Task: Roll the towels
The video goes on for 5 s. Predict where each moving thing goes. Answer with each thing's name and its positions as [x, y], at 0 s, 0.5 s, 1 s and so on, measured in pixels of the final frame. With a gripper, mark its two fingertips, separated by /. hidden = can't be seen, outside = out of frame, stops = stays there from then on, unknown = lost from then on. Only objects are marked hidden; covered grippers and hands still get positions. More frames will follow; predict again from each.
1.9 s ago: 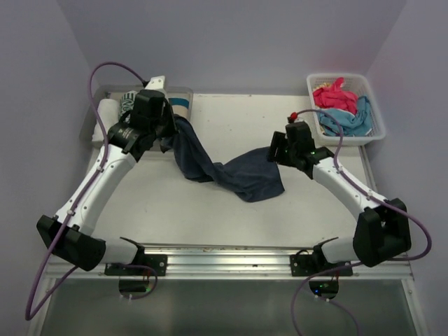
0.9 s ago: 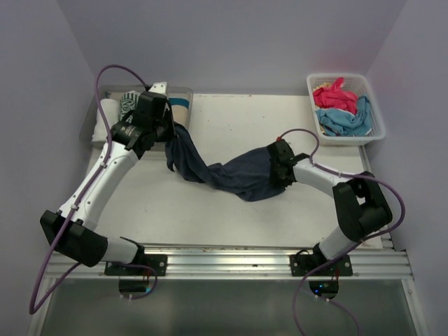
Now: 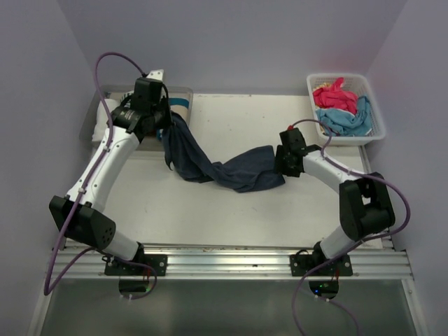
dark blue towel: [219, 164] [218, 163] [223, 158] [228, 153] stops
clear grey plastic bin: [139, 118] [139, 118] [139, 118] [139, 118] [139, 118] [139, 118] [139, 118] [139, 118] [139, 118] [139, 117] [138, 108]
purple rolled towel: hidden hidden hidden [155, 109] [155, 109] [155, 109] [155, 109] [155, 109] [155, 109] [155, 108] [153, 99]
beige and teal rolled towel: [174, 120] [174, 120] [174, 120] [174, 120] [174, 120] [174, 120] [174, 120] [174, 120] [174, 120] [174, 119] [174, 108]
robot's left gripper: [170, 120]/[170, 120] [170, 122]/[170, 122] [153, 110]/[153, 110] [145, 177]/[163, 172] [154, 200]/[169, 191] [169, 189]/[169, 189] [155, 189]/[155, 189] [153, 190]/[153, 190] [151, 183]/[151, 183] [152, 160]/[152, 160] [154, 145]/[154, 145]
robot's right gripper: [276, 172]/[286, 173] [280, 168]/[280, 168] [323, 131]/[324, 132] [317, 180]/[328, 189] [299, 178]/[309, 184] [297, 181]/[308, 188] [299, 168]/[307, 175] [303, 157]/[308, 163] [308, 162]/[308, 162] [310, 156]/[310, 156] [301, 161]/[301, 161]

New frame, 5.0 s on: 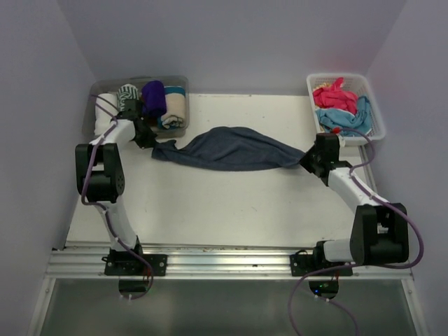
dark blue towel: [230, 150] [230, 150] [230, 161] [230, 162] [234, 152] [236, 139] [232, 173] [231, 192] [230, 180] [226, 154] [225, 159]
robot's left gripper: [154, 145]/[154, 145] [148, 144]/[148, 144] [147, 174]/[147, 174] [146, 173]/[146, 173] [135, 136]/[135, 136] [92, 100]/[92, 100] [83, 140]/[83, 140] [131, 167]/[131, 167] [138, 158]/[138, 158] [118, 137]/[118, 137] [106, 139]/[106, 139]
robot's right gripper: [300, 161]/[300, 161] [308, 162]/[308, 162] [301, 200]/[309, 206] [301, 188]/[307, 192] [319, 152]/[319, 152] [365, 120]/[365, 120] [370, 154]/[370, 154] [318, 164]/[318, 164] [307, 144]/[307, 144] [322, 132]/[322, 132] [340, 138]/[340, 138]

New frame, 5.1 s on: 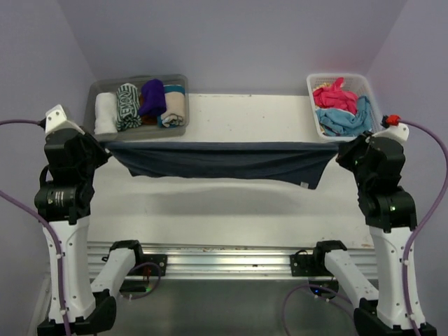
dark blue towel: [225, 161] [224, 185] [226, 183] [226, 182] [227, 186] [228, 190] stops
robot's left gripper: [101, 144]/[101, 144] [120, 156]/[120, 156] [134, 163]/[134, 163] [135, 160]/[135, 160] [138, 183]/[138, 183] [138, 189]/[138, 189] [133, 199]/[144, 192] [147, 176]/[159, 170] [152, 191]/[163, 185] stops
robot's right gripper: [344, 144]/[344, 144] [322, 156]/[322, 156] [308, 145]/[308, 145] [308, 157]/[308, 157] [314, 177]/[314, 177] [319, 184]/[319, 184] [315, 190]/[320, 193] [312, 188]/[322, 193] [310, 187]/[318, 191] [311, 187]/[311, 187] [317, 180]/[317, 180]

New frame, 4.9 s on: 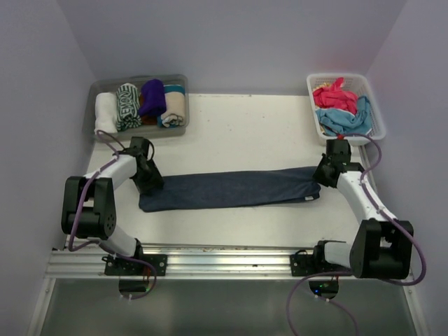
dark blue towel: [230, 189] [234, 189] [229, 190] [215, 191] [210, 192] [205, 192] [200, 192] [199, 192] [192, 192] stops
robot's left gripper: [152, 193]/[162, 188] [166, 189]/[175, 185] [187, 183]/[197, 179] [157, 191]/[168, 187] [157, 199]/[167, 196] [152, 197]/[163, 193] [154, 198]/[164, 194] [141, 189]/[150, 184] [140, 193]/[150, 188] [147, 176]/[154, 173] [173, 190]/[180, 189]
robot's right gripper: [317, 180]/[317, 180] [309, 174]/[309, 174] [275, 166]/[275, 166] [224, 175]/[224, 175] [197, 176]/[197, 176] [179, 182]/[179, 182] [169, 184]/[169, 184] [168, 189]/[168, 189] [153, 191]/[164, 188] [210, 171]/[210, 171] [223, 180]/[223, 180]

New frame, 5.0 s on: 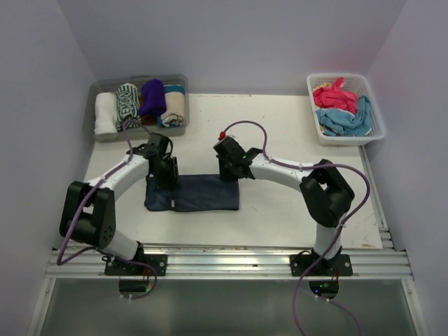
dark blue towel: [192, 192] [192, 192] [192, 192] [200, 194] [225, 188] [228, 184] stops
robot's left gripper: [174, 188]/[180, 187] [150, 194]/[156, 192] [167, 186]/[174, 185] [171, 197]/[177, 196] [209, 166]/[216, 167] [208, 154]/[213, 155] [208, 163]/[213, 163] [190, 153]/[206, 152] [199, 162]/[210, 161] [201, 162]/[206, 162] [203, 162]/[203, 162]
robot's right gripper: [223, 179]/[223, 179] [224, 184]/[225, 184] [225, 183]/[225, 183] [236, 190]/[236, 190] [244, 220]/[245, 220] [254, 199]/[255, 199] [242, 183]/[244, 183] [227, 156]/[232, 155] [226, 152]/[231, 151] [227, 153]/[229, 152] [229, 150]/[229, 150]

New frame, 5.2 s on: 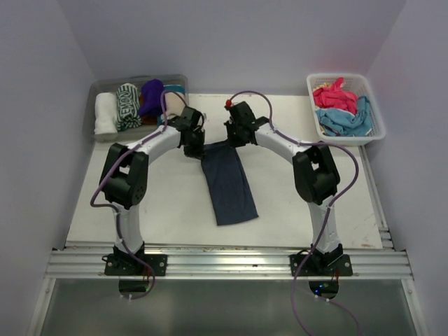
dark blue towel: [228, 183] [228, 172] [227, 169] [227, 169] [227, 168] [228, 167] [228, 166] [228, 166] [228, 165] [229, 162] [229, 160]
robot's left gripper: [203, 158]/[203, 158] [209, 137]/[209, 137] [197, 138]/[210, 137] [200, 133]/[213, 133] [202, 160]/[215, 161] [197, 175]/[207, 176] [198, 185]/[206, 185] [206, 200]/[214, 199] [211, 201]/[212, 201] [213, 192]/[213, 192] [214, 185]/[214, 185]
robot's right gripper: [230, 146]/[230, 146] [231, 133]/[231, 133] [234, 142]/[240, 141] [233, 140]/[241, 139] [243, 145]/[243, 145] [251, 151]/[257, 151] [241, 193]/[251, 188] [248, 203]/[256, 201] [247, 202]/[248, 202] [249, 192]/[249, 192] [248, 179]/[248, 179]

